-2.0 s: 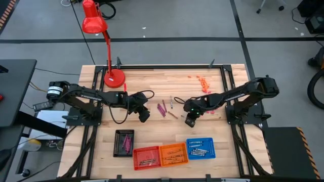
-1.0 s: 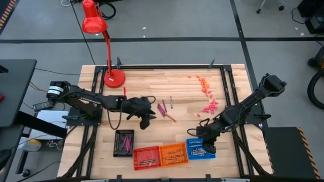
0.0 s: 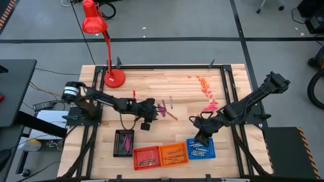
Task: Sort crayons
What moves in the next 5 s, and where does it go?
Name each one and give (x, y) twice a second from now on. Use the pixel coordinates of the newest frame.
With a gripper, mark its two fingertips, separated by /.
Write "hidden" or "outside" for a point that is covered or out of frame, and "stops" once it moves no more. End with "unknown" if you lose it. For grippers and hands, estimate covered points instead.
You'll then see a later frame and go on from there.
pink crayon: (161, 112) (161, 112) (161, 112) (161, 112) (161, 114) (160, 115) (159, 114) hidden (126, 142) stops
robot's left gripper: (158, 115)/(158, 119) (162, 112)/(161, 115) (162, 109)/(161, 112) (161, 112)/(160, 116) (159, 115)/(159, 116) (159, 117)/(158, 117) (157, 113)/(157, 114) (135, 132)/(135, 133) (121, 137)/(121, 137) (121, 137)/(125, 140) (135, 126)/(137, 130)
robot's right gripper: (194, 142)/(195, 139) (187, 135)/(188, 132) (183, 132)/(184, 129) (179, 129)/(180, 126) (179, 128)/(180, 125) (181, 129)/(182, 126) (182, 123)/(183, 119) (181, 117)/(183, 114) (179, 117)/(180, 114) (175, 125)/(176, 121) (173, 122)/(174, 119)

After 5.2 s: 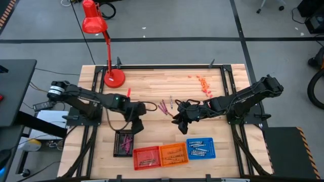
pink crayon: (162, 110) (162, 110) (162, 110) (162, 110) (162, 110) (162, 110) (162, 111) (158, 112) (151, 113) (142, 124) hidden
robot's left gripper: (140, 122)/(141, 126) (150, 117)/(152, 121) (154, 112)/(155, 116) (163, 105)/(164, 109) (164, 107)/(163, 111) (163, 110)/(162, 114) (160, 113)/(160, 114) (156, 112)/(156, 113) (150, 113)/(151, 113) (140, 122)/(140, 123) (129, 135)/(129, 136)
robot's right gripper: (172, 122)/(173, 118) (172, 121)/(173, 118) (173, 123)/(174, 120) (178, 126)/(179, 123) (181, 130)/(183, 127) stops

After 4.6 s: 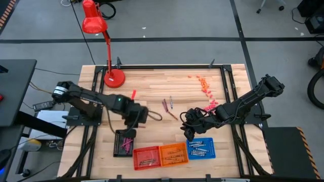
pink crayon: (140, 127) hidden hidden hidden hidden (127, 142) stops
robot's left gripper: (138, 125)/(137, 126) (127, 137)/(127, 138) (121, 137)/(122, 137) (123, 138)/(124, 139) (128, 137)/(130, 139) (136, 121)/(138, 124) (155, 107)/(156, 112) (166, 102)/(165, 107) (165, 107)/(165, 111) stops
robot's right gripper: (181, 128)/(182, 125) (181, 128)/(182, 125) (181, 128)/(182, 125) (180, 128)/(182, 124) (180, 128)/(182, 124) (178, 125)/(180, 122) (175, 117)/(177, 114) (177, 115)/(179, 113) (177, 116)/(179, 114) stops

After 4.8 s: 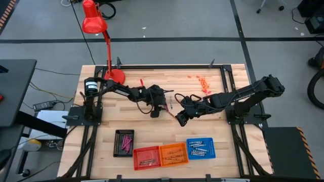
pink crayon: (165, 107) (162, 108) (159, 110) hidden hidden hidden hidden hidden (125, 141) stops
orange crayon: (173, 116) (175, 115) (178, 114) hidden hidden hidden hidden hidden (182, 112) stops
robot's left gripper: (167, 105)/(166, 110) (164, 107)/(163, 111) (159, 111)/(159, 112) (153, 112)/(153, 112) (136, 132)/(136, 133) (124, 138)/(125, 138) (123, 135)/(125, 137) (130, 130)/(131, 133) (139, 112)/(141, 115) (153, 100)/(155, 102) (151, 107)/(153, 108)
robot's right gripper: (176, 117)/(178, 115) (176, 117)/(178, 115) (176, 118)/(178, 116) (176, 119)/(178, 117) (176, 118)/(178, 116) (173, 116)/(175, 113) (170, 113)/(172, 111) (170, 112)/(172, 110) (170, 106)/(172, 104) (174, 101)/(176, 99) (171, 101)/(173, 99)

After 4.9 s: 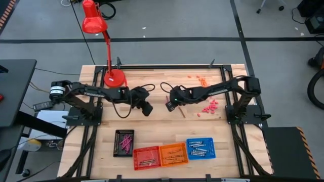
mauve crayon: (168, 102) hidden hidden hidden hidden hidden (155, 109) (151, 111) (147, 113) hidden hidden
blue crayon: hidden hidden hidden hidden hidden hidden (179, 119) (189, 134) (199, 149) stops
robot's left gripper: (151, 105)/(153, 107) (152, 108)/(154, 110) (153, 110)/(155, 111) (156, 114)/(158, 115) (155, 118)/(156, 120) (147, 114)/(148, 117) (146, 112)/(146, 116) (146, 112)/(145, 116) (146, 114)/(144, 118) (148, 112)/(146, 117) (150, 111)/(148, 115)
robot's right gripper: (171, 101)/(174, 99) (170, 100)/(173, 98) (171, 102)/(174, 100) (176, 107)/(178, 105) (177, 107)/(177, 106) (175, 109)/(175, 109) (186, 120)/(187, 120) (201, 142)/(201, 141) (207, 152)/(207, 151) (211, 156)/(211, 154) (208, 151)/(207, 148)

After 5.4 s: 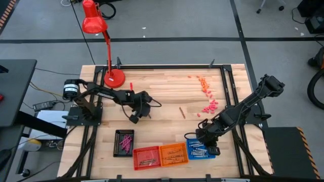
mauve crayon: (148, 113) (147, 115) (148, 114) (150, 115) hidden hidden hidden hidden hidden (126, 140) (126, 140)
robot's left gripper: (149, 113)/(147, 117) (147, 116)/(146, 116) (149, 113)/(149, 114) (153, 112)/(153, 113) (134, 125)/(134, 126) (124, 134)/(125, 135) (126, 141)/(126, 141) (124, 137)/(126, 139) (127, 141)/(130, 144) (136, 124)/(138, 128) (143, 116)/(145, 119)
robot's right gripper: (206, 149)/(205, 146) (205, 148)/(205, 145) (202, 145)/(202, 142) (197, 140)/(197, 137) (193, 136)/(194, 133) (185, 134)/(186, 131) (180, 129)/(181, 127) (176, 116)/(178, 114) (178, 111)/(180, 109) (180, 108)/(182, 106) (181, 110)/(183, 108)

